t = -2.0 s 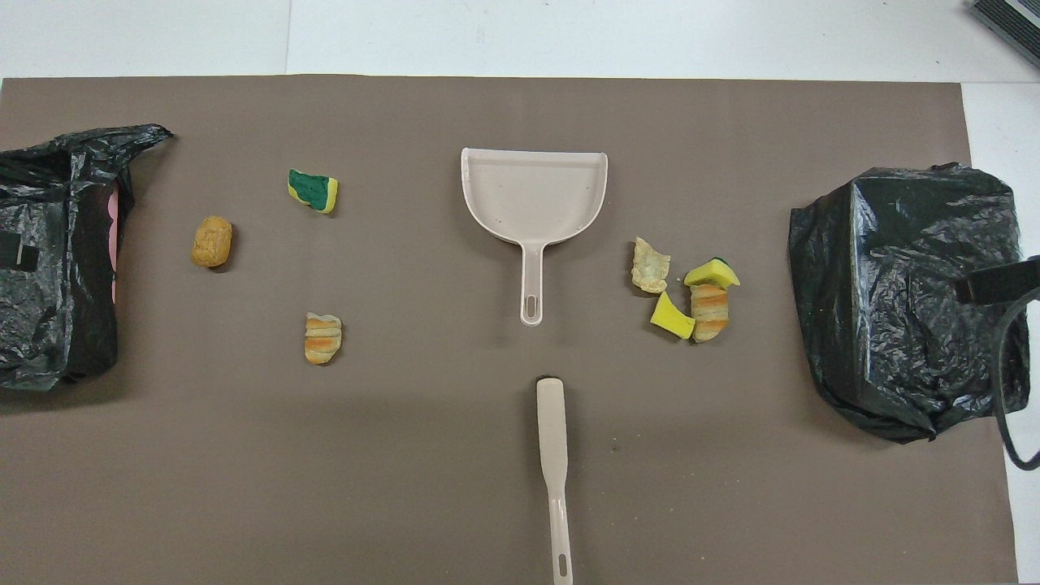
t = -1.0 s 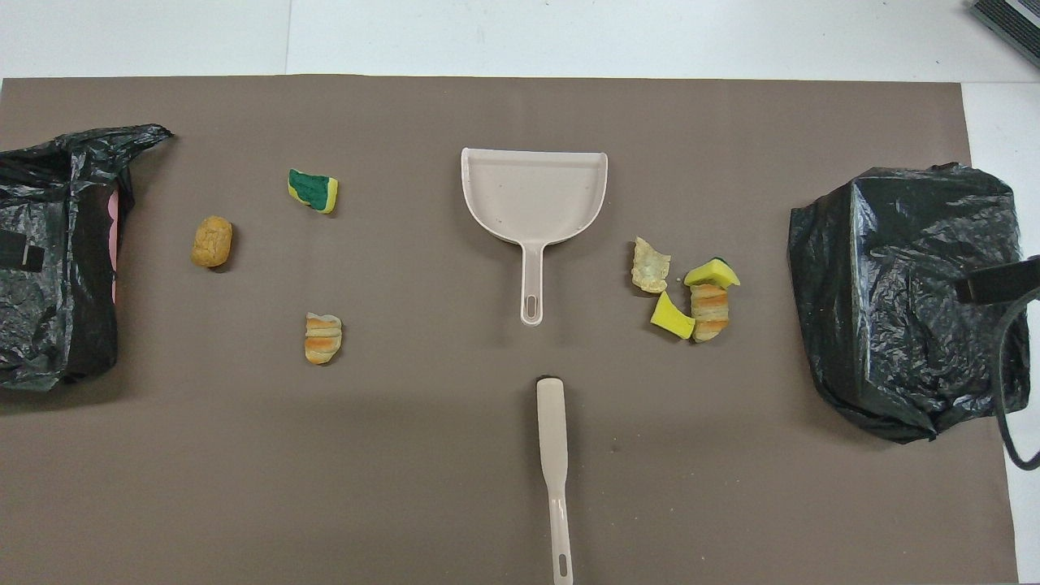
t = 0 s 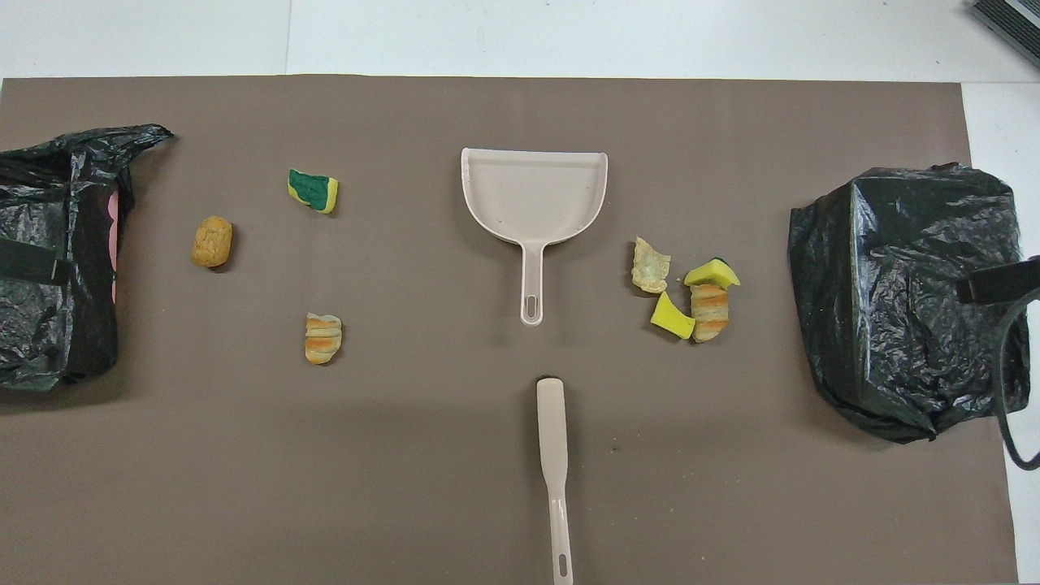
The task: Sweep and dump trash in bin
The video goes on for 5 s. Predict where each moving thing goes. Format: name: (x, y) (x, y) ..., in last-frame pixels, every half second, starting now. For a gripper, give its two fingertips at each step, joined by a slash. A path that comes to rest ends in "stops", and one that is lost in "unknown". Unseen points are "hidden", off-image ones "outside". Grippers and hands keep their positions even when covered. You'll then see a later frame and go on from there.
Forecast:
beige hand brush: (554, 478) (554, 478) (554, 478) (554, 478) (554, 478) (554, 478) (550, 479) (534, 482) (440, 418) (301, 332) (196, 277)
robot's left gripper: (56, 272)/outside (138, 292)/(40, 280) (333, 327)/(248, 317) (460, 397)/(385, 390) (549, 454)/(482, 453) (579, 503)/(518, 502) (572, 500)/(529, 501) (549, 507)/(532, 507) (451, 446)/(432, 445) (305, 351)/(286, 350) (193, 299)/(174, 298)
robot's right gripper: outside/(966, 289) outside/(970, 289) outside/(977, 289) outside/(976, 292) (997, 255)/(905, 268) (864, 226)/(783, 229) (780, 225)/(705, 226) (744, 226)/(672, 227) (698, 241)/(629, 239) (632, 235)/(570, 233) (569, 261)/(509, 264)

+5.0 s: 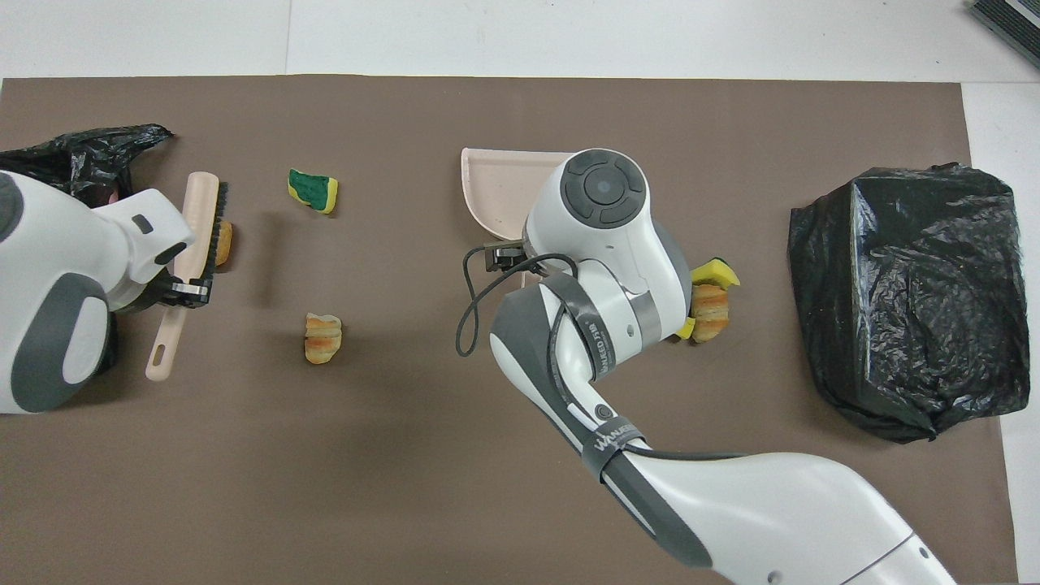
beige dustpan: (533, 211) (533, 211) (519, 210) (493, 205) (478, 230) (468, 276) (456, 308) (449, 324) stops
beige hand brush: (187, 273) (143, 281) (186, 315) (222, 320) (219, 269) (208, 201) (219, 188) (234, 225) (243, 297) (297, 341) (361, 367)
brown nugget: (211, 242) (214, 242) (255, 259) (304, 282) (312, 286) (312, 286) (312, 286) (313, 289) (324, 306) (374, 326) (462, 345)
green and yellow sponge piece: (314, 190) (314, 190) (314, 190) (314, 190) (314, 190) (314, 190) (315, 194) (321, 219) (337, 269) (373, 284) (427, 304)
robot's left gripper: (184, 297)/(164, 296) (134, 303)/(116, 300) (172, 340)/(156, 334) (228, 357)/(213, 349) (205, 283)/(189, 274) (185, 213)/(169, 203) (202, 203)/(189, 191) (207, 242)/(199, 228) (223, 324)/(213, 311) (281, 362)/(268, 354) (376, 399)/(361, 391)
robot's right gripper: (565, 264)/(505, 267) (558, 286)/(502, 291) (537, 291)/(517, 292) (543, 277)/(524, 285) (553, 278)/(541, 296) (558, 308)/(550, 327) (547, 330)/(541, 351) (543, 345)/(537, 365) stops

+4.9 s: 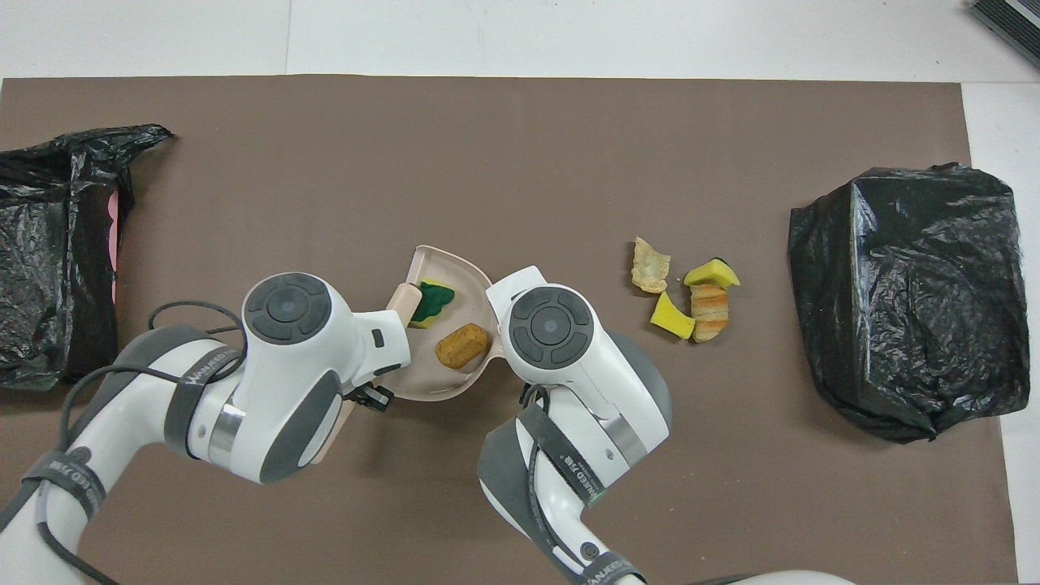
beige dustpan: (449, 328) (449, 328) (449, 328) (450, 330) (450, 331) (452, 333) (465, 337) (489, 344) (500, 357) stops
beige hand brush: (364, 374) (349, 345) (289, 358) (282, 404) (295, 433) (322, 463) (325, 467) (345, 467) (390, 460) (436, 450) (454, 437)
brown nugget: (461, 345) (465, 345) (466, 345) (466, 346) (468, 348) (468, 349) (481, 351) (502, 356) (513, 365) stops
green and yellow sponge piece: (431, 302) (413, 311) (347, 319) (342, 342) (337, 354) (341, 366) (341, 366) (356, 364) (399, 359) (449, 358) (483, 361)
striped croissant piece: hidden (348, 405) (368, 413) (372, 416) (372, 418) (374, 418) (375, 419) (386, 421) (419, 417) (437, 414) hidden
robot's left gripper: (360, 394)/(346, 386) (354, 374)/(337, 367) (280, 375)/(261, 373) (285, 431)/(268, 430) (307, 452)/(289, 456) (337, 482)/(320, 487) (340, 484)/(323, 490) (350, 488)/(333, 494) (403, 469)/(386, 475) (456, 471)/(439, 475) (474, 469)/(457, 473)
robot's right gripper: (545, 348)/(539, 368) (545, 348)/(539, 368) (545, 348)/(539, 368) (547, 350)/(541, 370) (548, 351)/(542, 371) (548, 352)/(542, 372) (549, 353)/(543, 373) (591, 336)/(590, 358) (595, 342)/(597, 364) stops

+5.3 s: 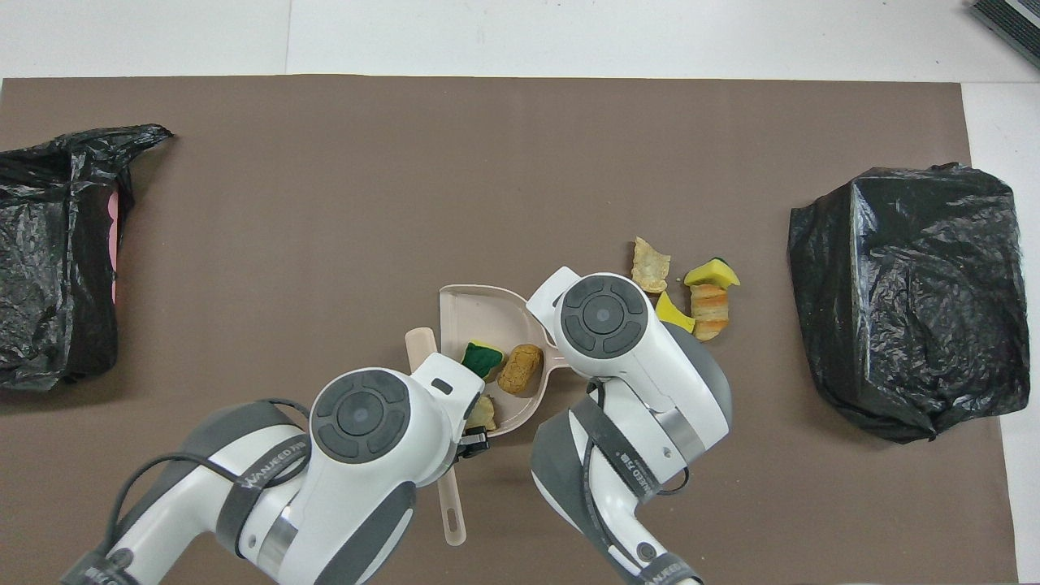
beige dustpan: (507, 361) (582, 308) (774, 251) (919, 256) (1024, 263) (1020, 269) (1013, 268) (991, 257) (901, 224) (764, 195) (588, 183)
beige hand brush: (437, 432) (418, 459) (478, 508) (483, 510) stops
brown nugget: (520, 369) (595, 324) (775, 274) (920, 286) (1014, 303) (958, 337) (903, 363) (902, 362) (902, 362) hidden (902, 362)
green and yellow sponge piece: (481, 361) (550, 311) (725, 253) (881, 257) (990, 266) (977, 279) (955, 276) (941, 265) hidden hidden (942, 265)
striped croissant piece: (476, 413) (536, 362) (704, 311) (857, 316) (951, 320) (903, 321) (884, 322) (884, 322) (884, 322) hidden (884, 322)
robot's left gripper: (452, 453)/(434, 457) (429, 476)/(411, 480) (489, 535)/(471, 538) (494, 545)/(477, 547) (499, 539)/(471, 541) (494, 473)/(429, 475) (370, 351)/(292, 347) (199, 314)/(104, 301) (102, 272)/(1, 258) (71, 255)/outside (33, 260)/outside
robot's right gripper: (599, 343)/(600, 365) (685, 311)/(682, 334) (908, 267)/(903, 294) outside outside outside outside outside outside/(1022, 293) (842, 291)/(812, 303) (626, 271)/(600, 275)

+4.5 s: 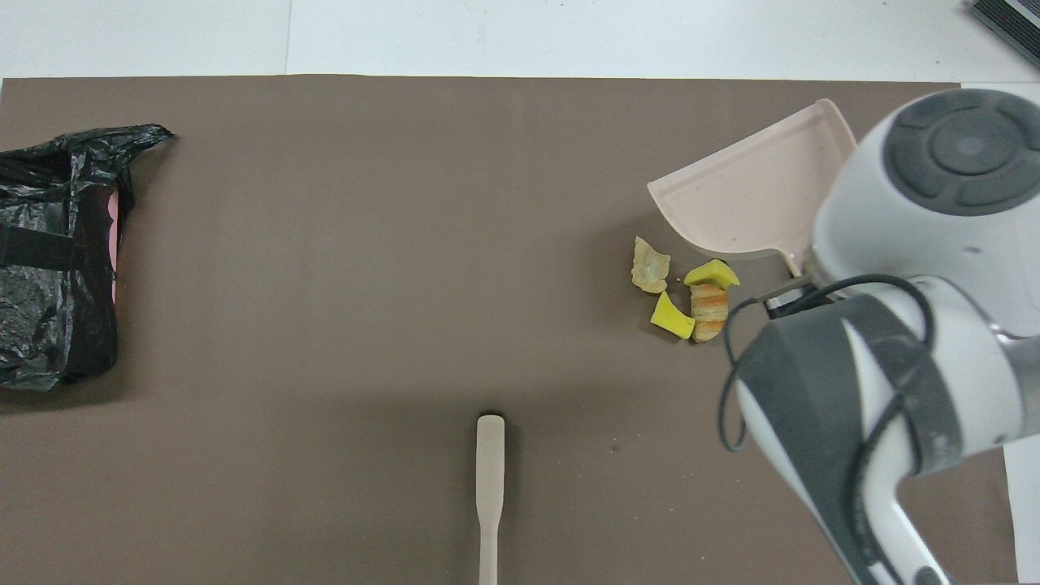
beige dustpan: (764, 195) (588, 183) (525, 191) (476, 201) (473, 215) stops
robot's left gripper: (71, 255)/outside (33, 260)/outside (42, 264)/outside (57, 267)/outside (57, 269)/outside (59, 276)/outside (106, 276)/(10, 252) (294, 240)/(213, 229) (433, 241)/(366, 238) (493, 260)/(431, 256) (503, 270)/(448, 267)
robot's right gripper: (842, 291)/(812, 303) (626, 271)/(601, 275) (498, 284)/(476, 285) (488, 283)/(467, 284) (489, 291)/(459, 291) (546, 271)/(481, 267) (626, 331)/(548, 327) (622, 452)/(544, 451) (563, 516)/(495, 513) (520, 535)/(457, 531) (519, 542)/(457, 538)

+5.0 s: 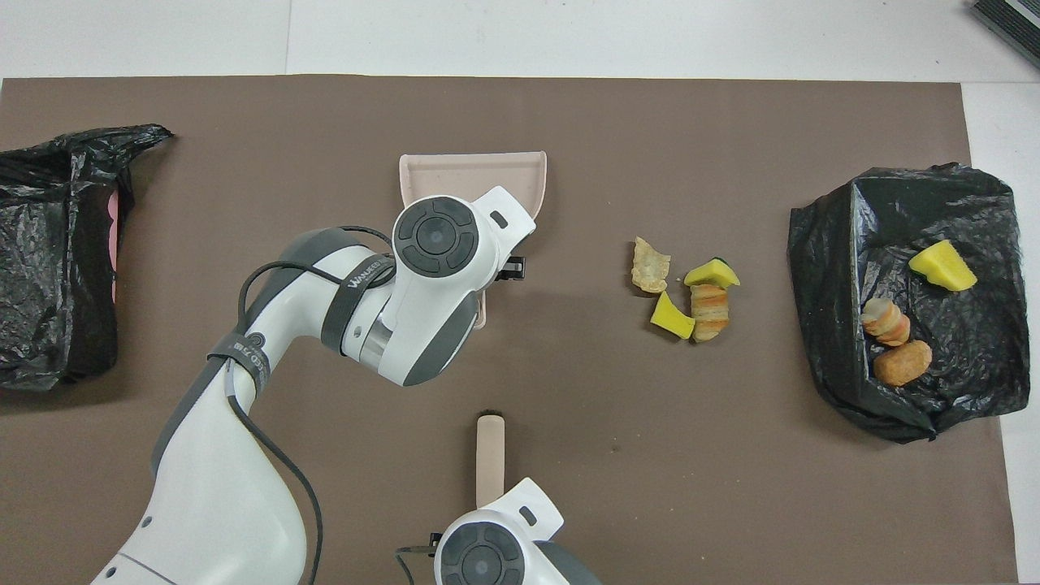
beige dustpan: (473, 215) (474, 212) (471, 220) (465, 242) (465, 265) (477, 280) (492, 291) stops
beige hand brush: (489, 505) (489, 505) (489, 505) (515, 498) (612, 458) (736, 397) (804, 357) (731, 365) (649, 358) (571, 366) (538, 374)
pale croissant piece: (650, 267) (650, 267) (650, 267) (650, 267) (650, 267) (650, 267) (650, 267) (641, 264) (585, 246) (535, 226) (536, 228)
yellow sponge chunk: (712, 273) (712, 273) (712, 273) (712, 273) (712, 273) (712, 273) (710, 273) (687, 270) (614, 258) (544, 258) (525, 273)
yellow sponge wedge: (671, 317) (671, 317) (671, 317) (671, 317) (671, 317) (671, 317) (671, 317) (657, 319) (585, 322) (508, 326) (486, 330)
striped croissant piece: (709, 312) (709, 312) (709, 312) (709, 312) (709, 312) (709, 312) (708, 312) (687, 313) (609, 309) (532, 311) (501, 312)
robot's left gripper: (501, 270)/(450, 268) (483, 271)/(463, 270) (450, 284)/(430, 276) (414, 293)/(400, 278) (392, 301)/(384, 282) (411, 312)/(404, 292) (421, 321)/(415, 301) stops
robot's right gripper: (520, 545)/(458, 540) (519, 554)/(458, 550) (496, 552)/(477, 550) (500, 545)/(483, 543) (616, 516)/(597, 513) (784, 418)/(764, 419) (827, 387)/(809, 390) (752, 390)/(735, 394) (661, 377)/(645, 379) (571, 398)/(556, 400) (568, 405)/(551, 407)

